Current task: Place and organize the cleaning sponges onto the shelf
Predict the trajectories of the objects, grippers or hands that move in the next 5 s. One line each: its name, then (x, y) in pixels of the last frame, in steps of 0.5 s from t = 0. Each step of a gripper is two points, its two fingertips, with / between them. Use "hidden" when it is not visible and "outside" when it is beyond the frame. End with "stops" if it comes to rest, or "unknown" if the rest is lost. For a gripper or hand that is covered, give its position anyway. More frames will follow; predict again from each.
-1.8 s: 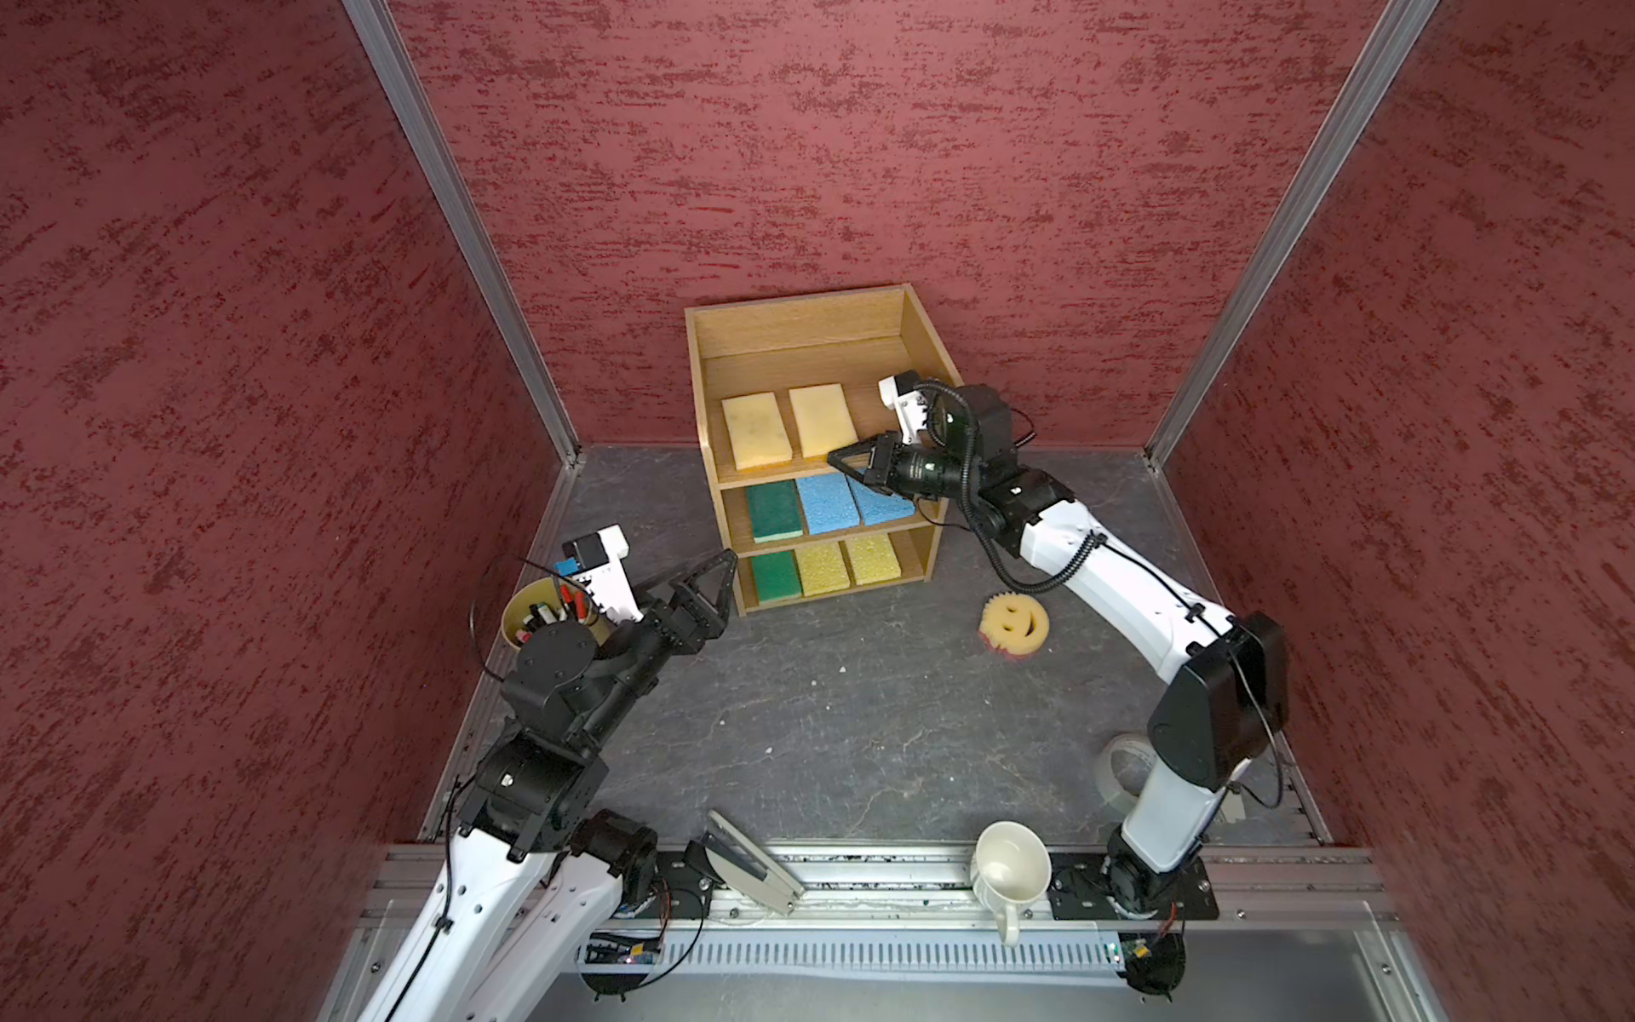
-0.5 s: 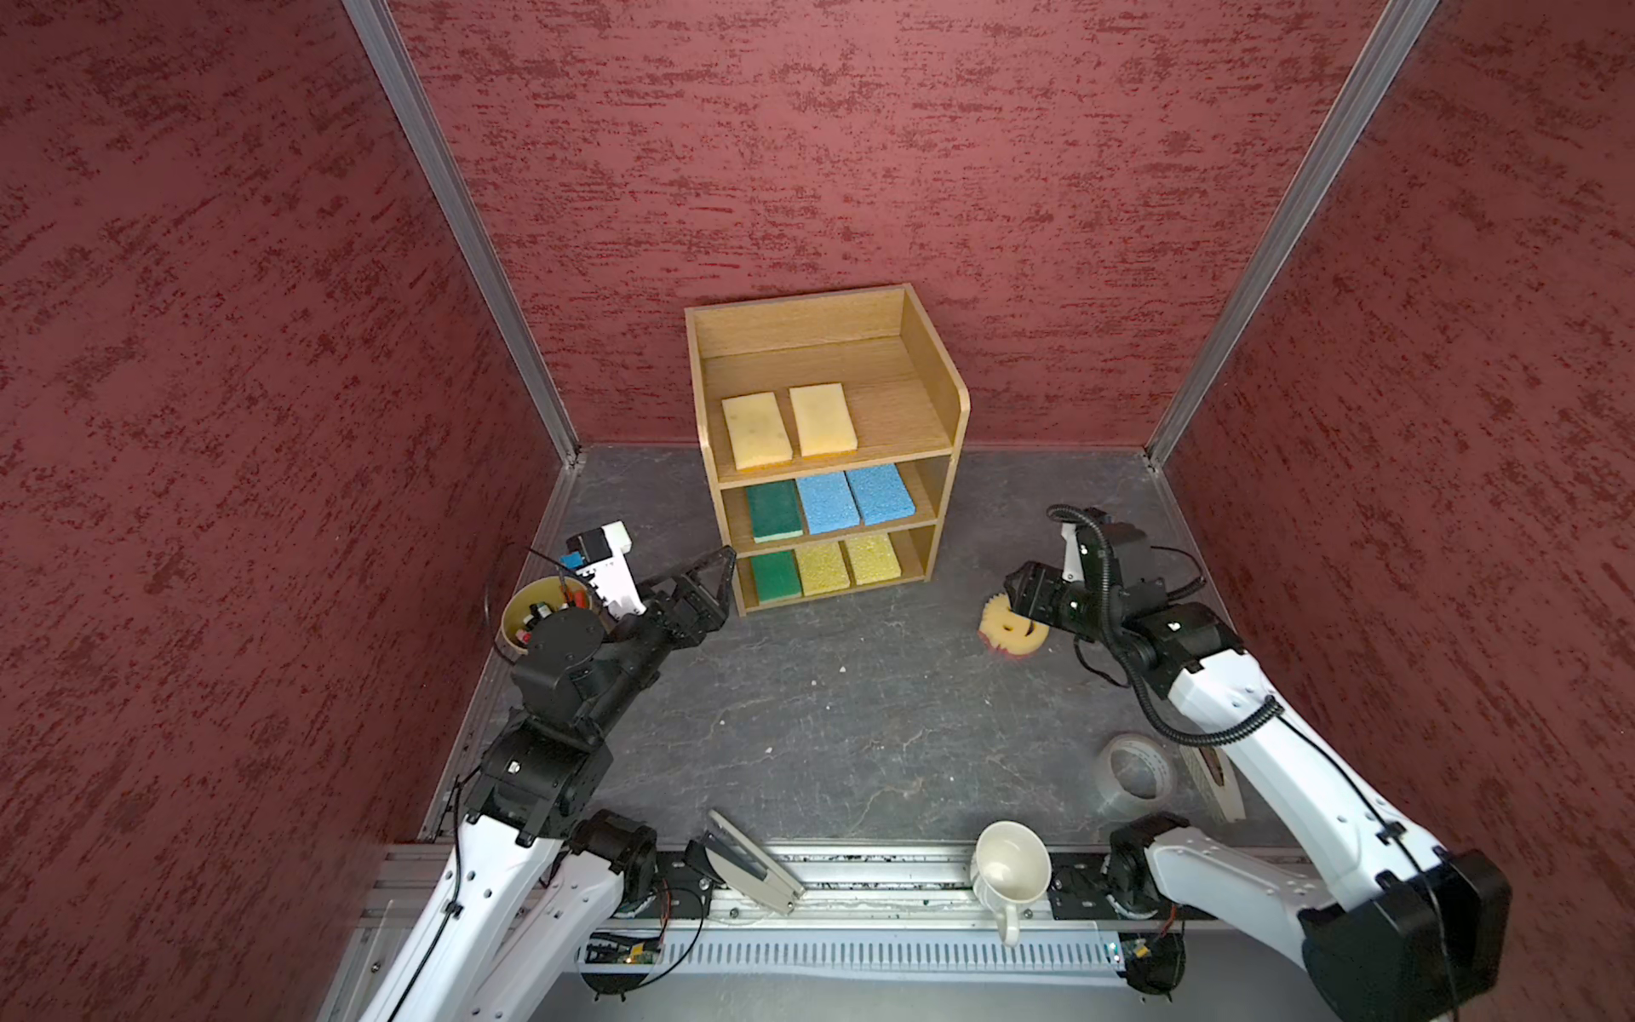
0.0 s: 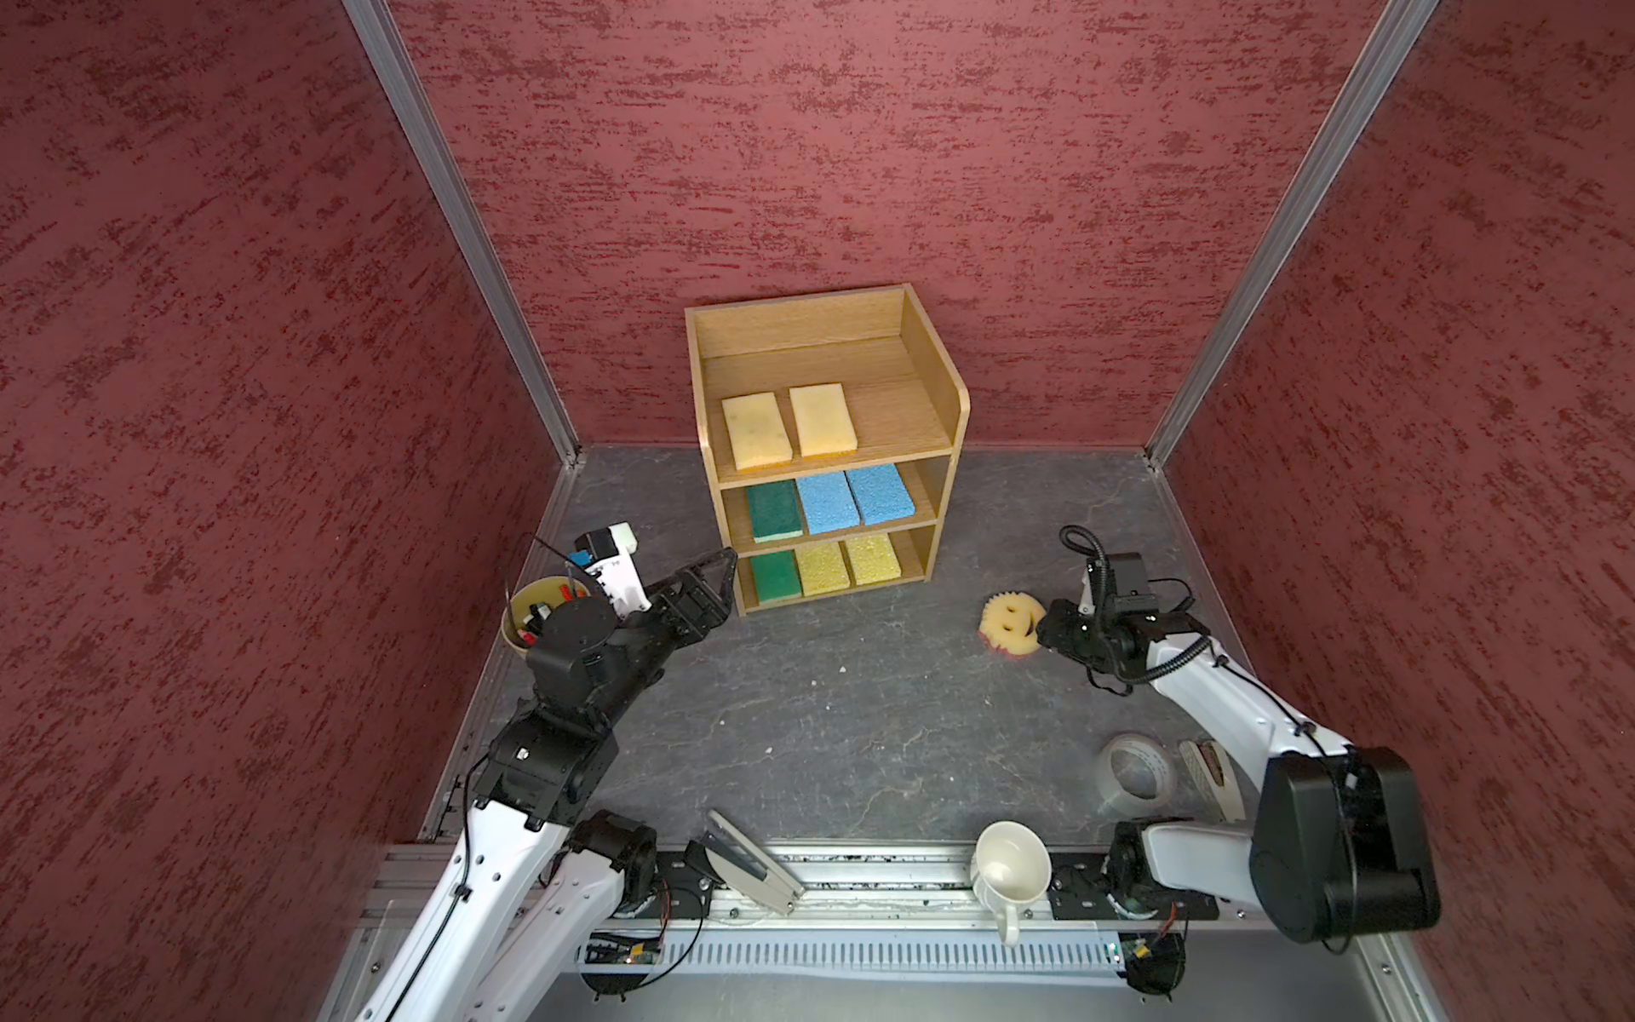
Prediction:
round yellow smiley sponge: (1014, 623) (1017, 623) (1026, 558) (1036, 492) (948, 409) (897, 373) (888, 375) (888, 384) (886, 393) stops
robot's right gripper: (1036, 627)/(1066, 642) (1035, 631)/(1046, 637) (1048, 612)/(1049, 612) (1061, 516)/(1062, 517) (979, 414)/(980, 414) (932, 375)/(932, 375) (920, 371)/(921, 371) (923, 387)/(931, 387) (910, 390)/(934, 391) (909, 386)/(930, 386) (872, 384)/(893, 380)

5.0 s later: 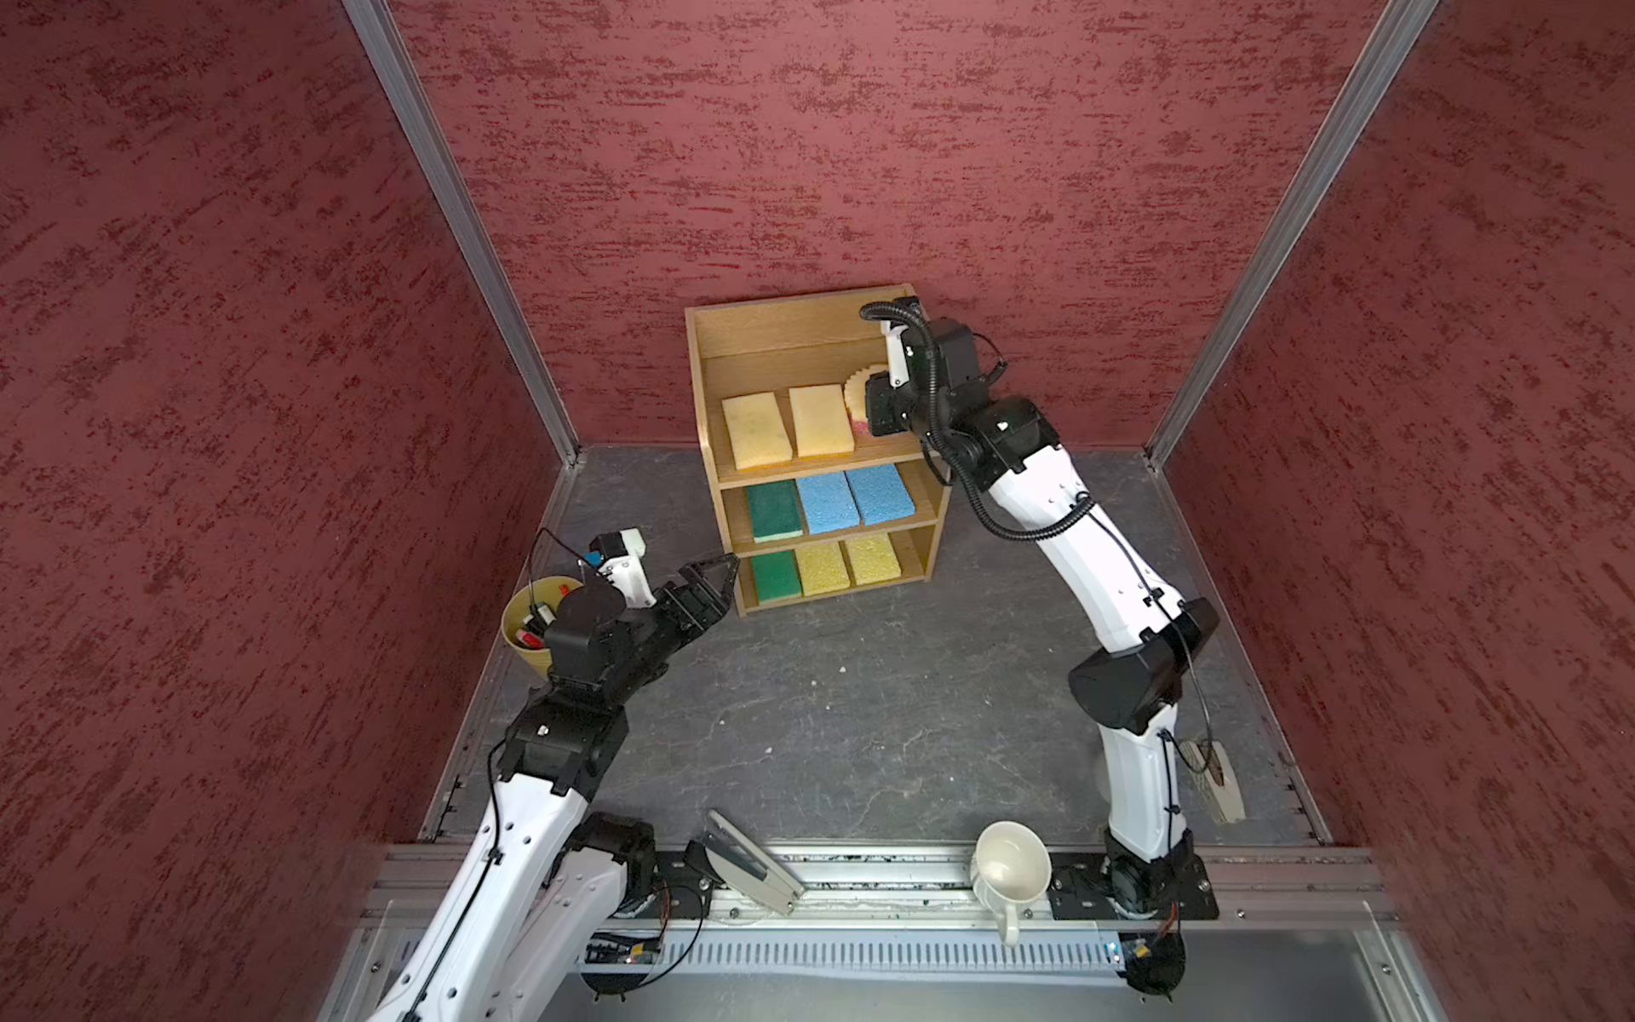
robot's left gripper: (701, 584)/(735, 559) (701, 586)/(735, 560) (699, 587)/(733, 561) (698, 589)/(733, 563) (699, 590)/(733, 563) (721, 553)/(756, 535) (772, 513)/(803, 507) (770, 467)/(790, 463) stops
robot's right gripper: (872, 384)/(893, 380) (885, 388)/(906, 384) (894, 396)/(913, 394) (898, 400)/(916, 398) (904, 400)/(921, 397) (892, 398)/(910, 395) (845, 432)/(847, 432) (848, 449)/(848, 449) (855, 443)/(855, 443) (857, 436)/(869, 433) (854, 433)/(869, 430)

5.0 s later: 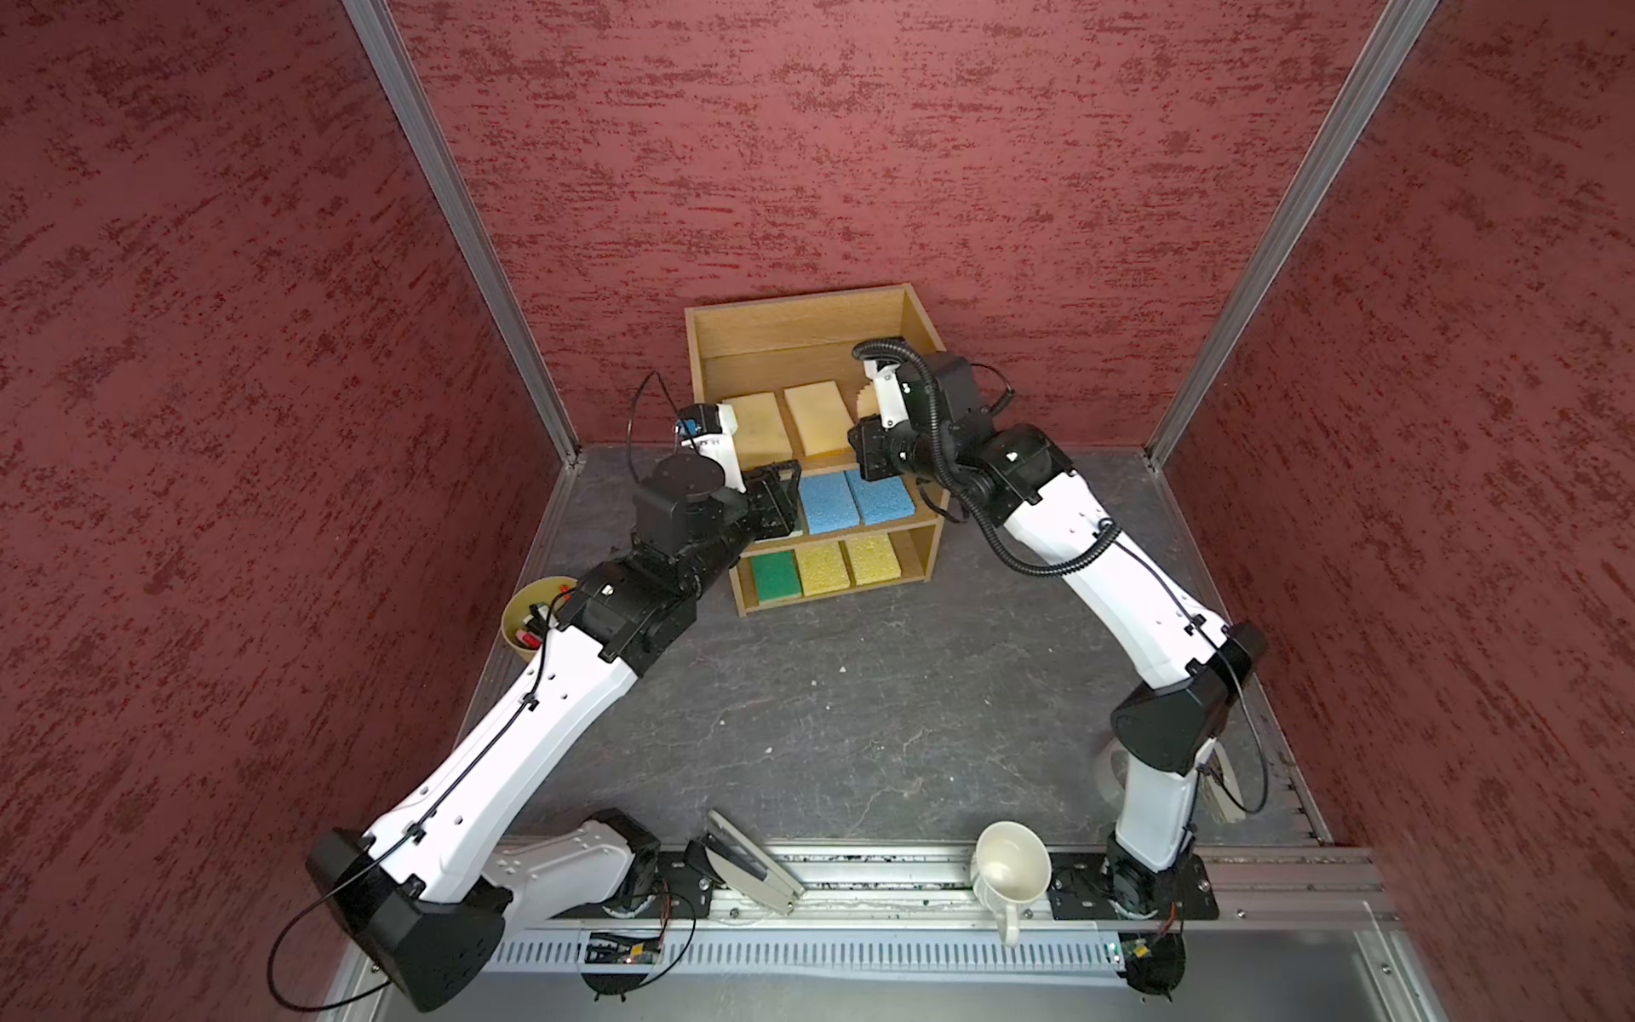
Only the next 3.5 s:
robot's left gripper: (772, 470)/(797, 465) (770, 472)/(796, 467) (769, 472)/(796, 467) (742, 483)/(777, 476) (666, 567)/(733, 553) (646, 600)/(715, 592) (632, 592)/(694, 584) (635, 572)/(694, 566)
robot's right gripper: (854, 433)/(869, 430) (844, 433)/(859, 430) (842, 434)/(858, 431) (879, 453)/(899, 449) (959, 530)/(1026, 519) (1052, 580)/(1120, 595) (1087, 567)/(1152, 591) (1114, 566)/(1175, 597)

